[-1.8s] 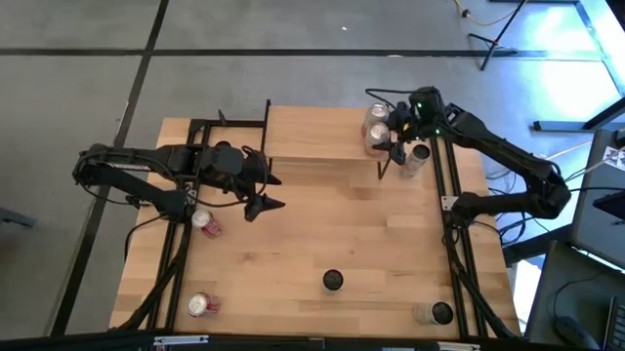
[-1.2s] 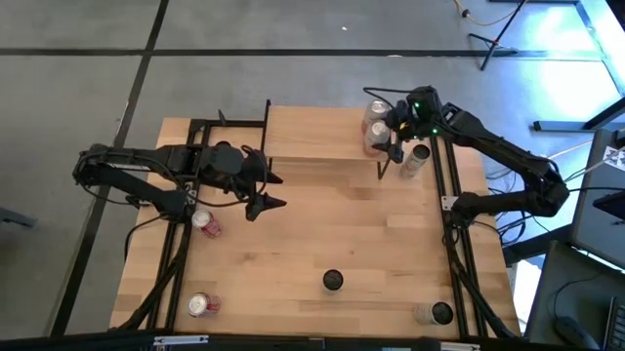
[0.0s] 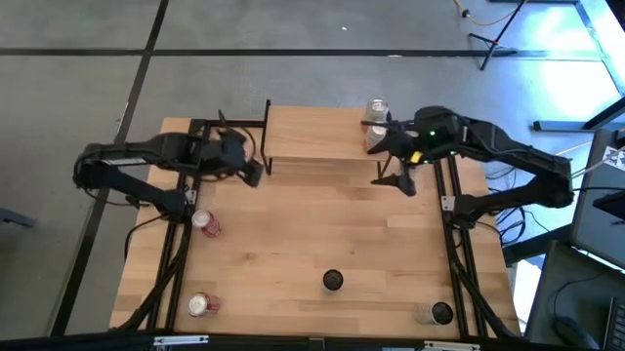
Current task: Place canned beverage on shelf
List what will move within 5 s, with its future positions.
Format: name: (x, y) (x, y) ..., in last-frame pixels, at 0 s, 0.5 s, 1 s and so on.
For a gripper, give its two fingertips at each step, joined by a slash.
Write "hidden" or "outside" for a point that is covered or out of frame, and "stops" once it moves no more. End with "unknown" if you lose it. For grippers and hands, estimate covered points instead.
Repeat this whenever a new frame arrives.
slim white can with black top: hidden (228, 159) (228, 159) (228, 159) (231, 168) (251, 175) (284, 172) (293, 168) (317, 151) (336, 130) (344, 116)
robot's left gripper: (245, 155)/(263, 165) (207, 144)/(229, 149) (212, 149)/(232, 153) (220, 152)/(233, 157) (221, 159)/(232, 165) (242, 161)/(248, 172) (273, 159)/(276, 172) (287, 153)/(289, 168) (312, 140)/(316, 154) (331, 113)/(337, 125) (345, 102)/(349, 114)
robot's right gripper: (371, 180)/(368, 153) (353, 179)/(354, 154) (352, 179)/(353, 154) (352, 179)/(353, 154) (352, 177)/(355, 153) (352, 168)/(353, 157) (324, 166)/(323, 165) (312, 177)/(312, 177) (339, 166)/(339, 166) (382, 149)/(382, 149) (384, 158)/(384, 158)

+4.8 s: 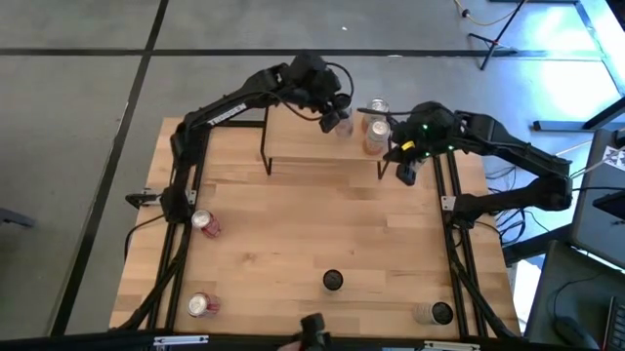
robot's left gripper: (341, 101)/(346, 114) (345, 101)/(349, 113) (348, 105)/(352, 117) (351, 103)/(357, 121) (336, 98)/(343, 119) (315, 120)/(321, 144) (301, 149)/(303, 176) (291, 170)/(294, 193) (296, 164)/(300, 187) (296, 159)/(301, 181) (296, 164)/(301, 187)
robot's right gripper: (384, 158)/(384, 158) (381, 156)/(381, 156) (380, 156)/(380, 156) (381, 157)/(381, 157) (378, 154)/(378, 153) (393, 150)/(399, 136) (411, 163)/(425, 151) (412, 153)/(432, 145) (412, 152)/(431, 148) (413, 156)/(428, 152) (419, 164)/(431, 159)

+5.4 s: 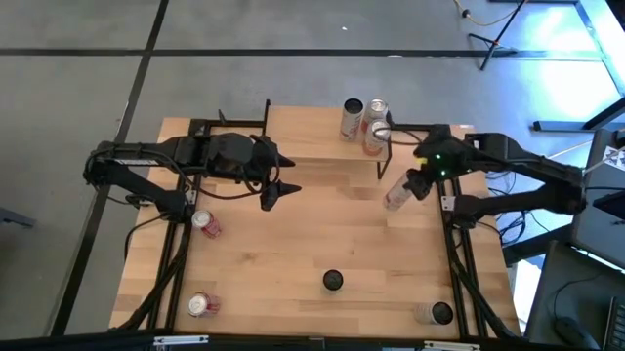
slim white can with black top: (401, 190) (368, 199) (359, 186) (351, 172) (342, 159) (355, 133) (352, 133) stops
robot's left gripper: (296, 165)/(301, 187) (302, 167)/(308, 189) (324, 183)/(325, 205) (330, 182)/(330, 204) (316, 165)/(318, 188) (285, 147)/(291, 170) (285, 147)/(291, 170) (286, 148)/(291, 171) (287, 151)/(291, 174) (281, 174)/(283, 197) (304, 206)/(307, 229)
robot's right gripper: (406, 184)/(414, 176) (375, 193)/(382, 182) (346, 186)/(353, 174) (341, 169)/(349, 158) (340, 155)/(348, 142) (352, 130)/(361, 118) (343, 133)/(351, 121) (342, 134)/(353, 117) (347, 132)/(359, 114) (341, 169)/(348, 146) (359, 229)/(359, 204)

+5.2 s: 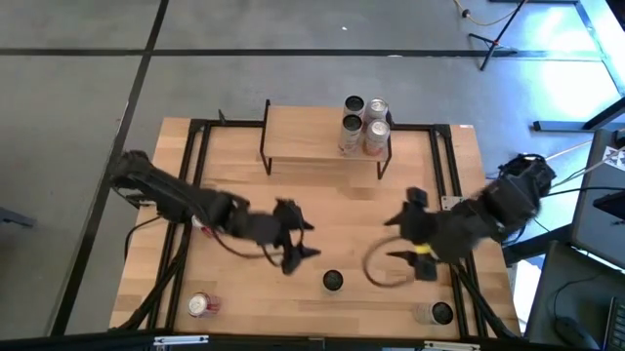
slim white can with black top: (332, 282) (332, 282) (332, 282) (332, 282) (336, 279) (328, 218) (313, 139) (314, 112) (323, 116) stops
robot's left gripper: (315, 229)/(321, 251) (330, 254)/(340, 276) (334, 262)/(343, 285) (333, 267)/(342, 290) (340, 270)/(345, 285) (336, 212)/(338, 228) (314, 119)/(315, 132) (322, 97)/(322, 108) (330, 105)/(330, 117) (332, 105)/(333, 120) (335, 98)/(335, 114)
robot's right gripper: (385, 249)/(385, 222) (407, 266)/(410, 242) (406, 269)/(410, 246) (408, 270)/(410, 247) (408, 270)/(409, 246) (404, 235)/(407, 212) (403, 173)/(412, 155) (393, 156)/(405, 142) (392, 161)/(405, 149) stops

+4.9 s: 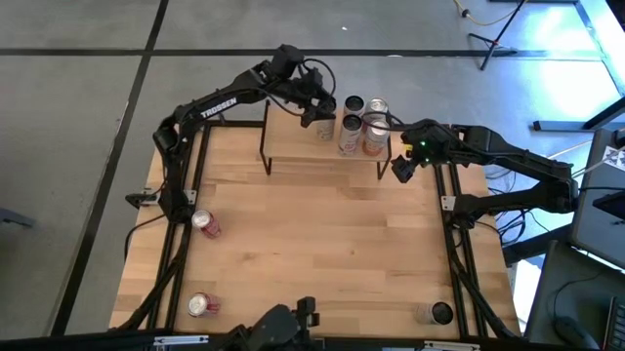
robot's left gripper: (335, 101)/(336, 116) (329, 81)/(331, 100) (327, 149)/(327, 174) (316, 228)/(320, 251) (306, 255)/(307, 279) (295, 257)/(295, 281) (294, 261)/(292, 286) (293, 263)/(291, 287) (293, 265)/(290, 290) stops
robot's right gripper: (392, 161)/(405, 149) (381, 162)/(391, 149) (396, 237)/(393, 218) (437, 295)/(429, 273) (435, 314)/(440, 296) (432, 322)/(447, 307) (440, 325)/(454, 309) (441, 325)/(455, 307) (432, 327)/(447, 307) (427, 322)/(445, 306) (431, 326)/(449, 310)

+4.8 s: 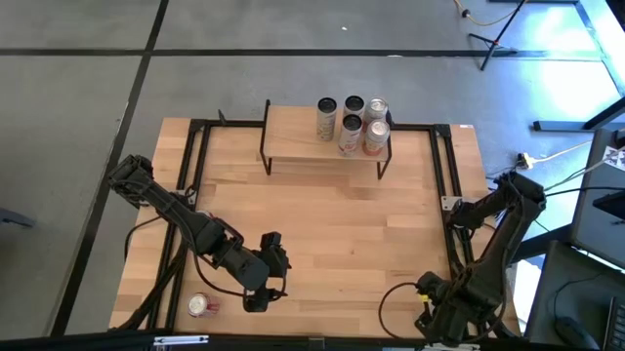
slim white can with black top: (434, 313) (430, 316) (396, 302) (362, 277) (343, 257) (346, 262) stops
robot's left gripper: (291, 269)/(287, 293) (291, 268)/(287, 293) (288, 261)/(283, 285) (269, 249)/(263, 273) (271, 249)/(265, 272) (272, 246)/(267, 269) (272, 244)/(268, 267) (301, 243)/(299, 265) (343, 236)/(344, 257) (352, 245)/(353, 267) (351, 252)/(351, 274)
robot's right gripper: (431, 324)/(449, 308) (431, 331)/(449, 315) (425, 324)/(432, 309) (367, 274)/(368, 257) (359, 259)/(354, 244) (364, 262)/(358, 247) (357, 271)/(348, 246) (374, 283)/(368, 254) (410, 299)/(411, 269) (418, 307)/(420, 277) (416, 305)/(419, 276)

